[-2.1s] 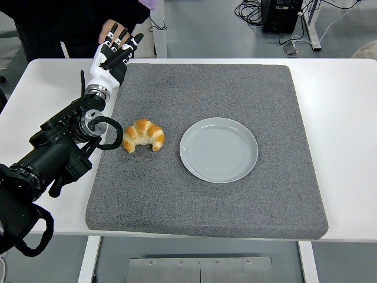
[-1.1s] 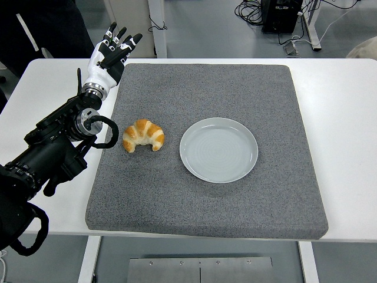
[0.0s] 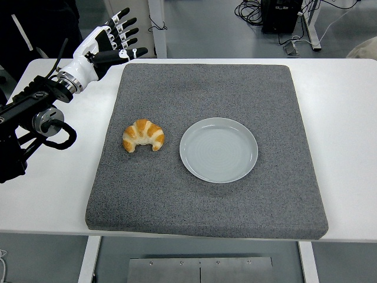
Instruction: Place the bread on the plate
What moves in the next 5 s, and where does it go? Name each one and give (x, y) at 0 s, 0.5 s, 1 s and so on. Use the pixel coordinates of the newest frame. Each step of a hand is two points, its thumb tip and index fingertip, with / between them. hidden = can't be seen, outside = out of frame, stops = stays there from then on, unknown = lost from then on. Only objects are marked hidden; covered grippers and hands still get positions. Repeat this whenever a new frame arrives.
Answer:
black and white robot hand: (147, 51)/(128, 9) (143, 84)/(136, 34) (137, 96)/(139, 41) (143, 111)/(152, 58) (143, 119)/(155, 68) (140, 129)/(155, 79) (139, 141)/(157, 93) (140, 147)/(159, 99) (151, 146)/(166, 109) (148, 142)/(166, 117) (149, 143)/(167, 119)

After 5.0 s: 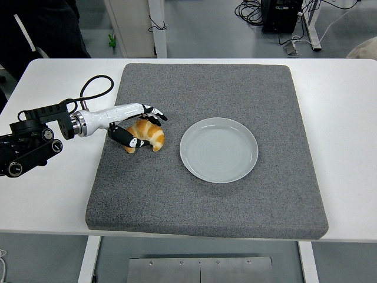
golden croissant: (144, 134) (143, 135) (142, 124) (142, 98) (144, 72) (174, 65) (208, 78) (219, 96) (222, 117) (218, 130) (218, 140)
black and white robot hand: (149, 143)/(167, 119) (148, 144)/(163, 125) (147, 133)/(161, 116) (148, 107)/(162, 89) (150, 81)/(165, 62) (180, 74)/(197, 52) (213, 89)/(234, 67) (224, 107)/(246, 87) (227, 128)/(249, 110) (222, 140)/(243, 123) (222, 150)/(242, 134)

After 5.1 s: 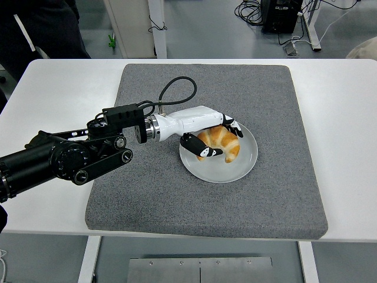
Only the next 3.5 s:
golden croissant: (218, 142) (221, 147) stops
black and white robot hand: (222, 152)/(242, 136) (226, 157)/(245, 141) (226, 160)/(247, 139) (225, 160)/(251, 123) (222, 139)/(245, 85) (207, 91)/(208, 34) (175, 59)/(157, 14) (156, 52)/(132, 16)

